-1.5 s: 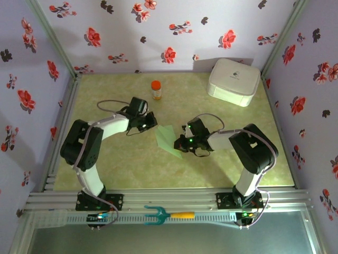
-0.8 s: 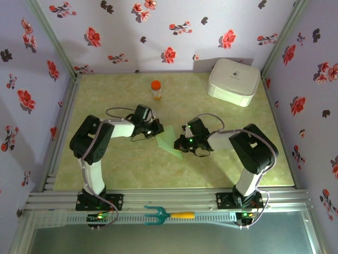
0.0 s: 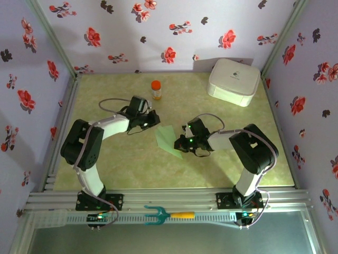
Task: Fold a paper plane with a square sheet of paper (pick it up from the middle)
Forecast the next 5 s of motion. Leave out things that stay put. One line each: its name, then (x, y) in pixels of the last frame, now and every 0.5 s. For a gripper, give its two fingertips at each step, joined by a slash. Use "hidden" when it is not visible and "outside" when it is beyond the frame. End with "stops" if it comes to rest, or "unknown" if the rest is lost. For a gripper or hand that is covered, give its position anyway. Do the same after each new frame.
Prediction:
light green folded paper: (167, 140) (168, 141) (169, 141) (170, 142) (170, 142) (170, 143) (170, 143) (170, 143) (170, 143) (171, 141) (179, 134)
robot's left gripper: (160, 122)/(160, 122) (170, 136)/(170, 136) (170, 136)/(170, 136) (170, 136)/(170, 136) (170, 136)/(170, 136) (169, 137)/(169, 137) (169, 137)/(169, 137) (169, 137)/(169, 137) (169, 137)/(169, 137) (169, 137)/(169, 137) (167, 128)/(171, 126)
robot's right gripper: (175, 148)/(175, 148) (175, 149)/(175, 149) (169, 142)/(170, 142) (174, 150)/(175, 150) (184, 160)/(184, 160) (184, 157)/(188, 159) (183, 158)/(187, 160) (181, 155)/(185, 158) (179, 150)/(182, 152) (179, 149)/(181, 150) (184, 149)/(184, 149)

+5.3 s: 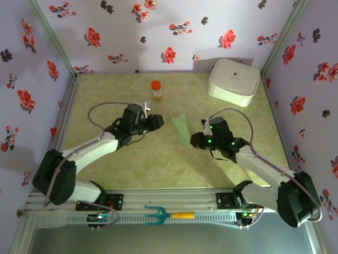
light green folded paper: (183, 130) (193, 126) (199, 124) (204, 122) (210, 120) (203, 126) (197, 132) (191, 138) (189, 139) (189, 139) (186, 139)
robot's left gripper: (160, 121)/(164, 120) (150, 123)/(155, 121) (148, 124)/(156, 121) (145, 127)/(153, 124) (145, 127)/(154, 124) (138, 126)/(148, 122) (123, 127)/(138, 120) (114, 130)/(129, 122) (125, 130)/(137, 124) (133, 132)/(143, 126) (134, 132)/(144, 126)
robot's right gripper: (191, 140)/(191, 140) (199, 138)/(199, 138) (204, 136)/(204, 136) (206, 134)/(207, 134) (209, 133)/(210, 133) (209, 132)/(209, 132) (202, 140)/(203, 140) (183, 150)/(188, 148) (195, 142)/(200, 143) (189, 146)/(190, 147) (186, 148)/(186, 149)

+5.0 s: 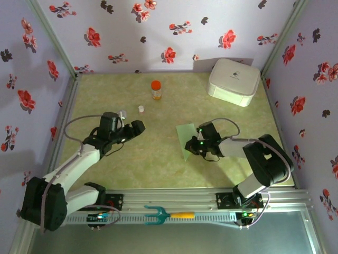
light green folded paper: (186, 139) (183, 141) stops
robot's left gripper: (134, 132)/(144, 126) (140, 134)/(148, 129) (157, 131)/(164, 128) (177, 132)/(181, 130) (178, 137)/(182, 135) (177, 140)/(179, 139) (177, 141)/(178, 140) stops
robot's right gripper: (185, 148)/(186, 149) (179, 149)/(180, 149) (189, 138)/(190, 140) (196, 143)/(199, 146) (195, 143)/(199, 147) (194, 142)/(198, 147) (192, 143)/(196, 148) (190, 142)/(194, 146) (190, 143)/(193, 147) (191, 143)/(194, 147) (185, 149)/(189, 153)

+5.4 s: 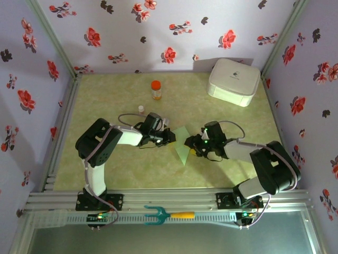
robot's left gripper: (176, 140)/(177, 140) (176, 140)/(176, 140) (176, 140)/(176, 140) (176, 134)/(179, 132) (180, 136)/(181, 135) (181, 139)/(182, 138) (181, 141)/(181, 141) (181, 141)/(181, 141) (181, 141)/(181, 141) (176, 137)/(180, 135) (181, 147)/(189, 151)
robot's right gripper: (185, 145)/(189, 149) (185, 139)/(190, 143) (184, 136)/(187, 137) (190, 140)/(190, 140) (192, 142)/(192, 143) (192, 141)/(192, 142) (189, 137)/(193, 141) (188, 138)/(192, 141) (189, 135)/(191, 137) (193, 136)/(193, 136) (193, 135)/(193, 135)

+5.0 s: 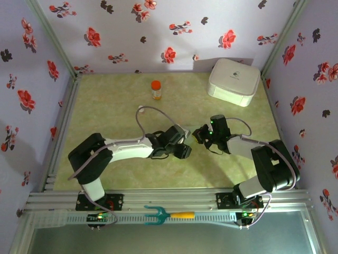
robot's left gripper: (181, 147)/(189, 151) (179, 149)/(186, 153) (180, 149)/(184, 152) (180, 150)/(182, 152) stops
robot's right gripper: (193, 135)/(193, 135) (193, 134)/(193, 135) (193, 134)/(193, 135) (193, 134)/(193, 135) (195, 132)/(199, 138) (202, 132)/(207, 138) (198, 134)/(203, 140) (193, 130)/(198, 136) (193, 133)/(194, 135) (192, 133)/(194, 135) (192, 133)/(192, 133)

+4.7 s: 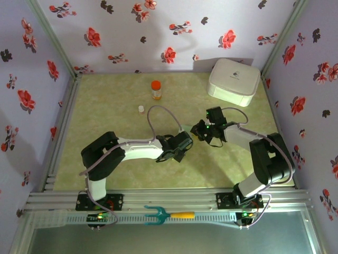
robot's right gripper: (192, 132)/(193, 134) (192, 134)/(192, 134) (191, 133)/(191, 134) (191, 133)/(191, 134) (191, 133)/(191, 134) (191, 130)/(195, 134) (193, 131)/(196, 135) (190, 136)/(193, 138) (186, 137)/(187, 137) stops

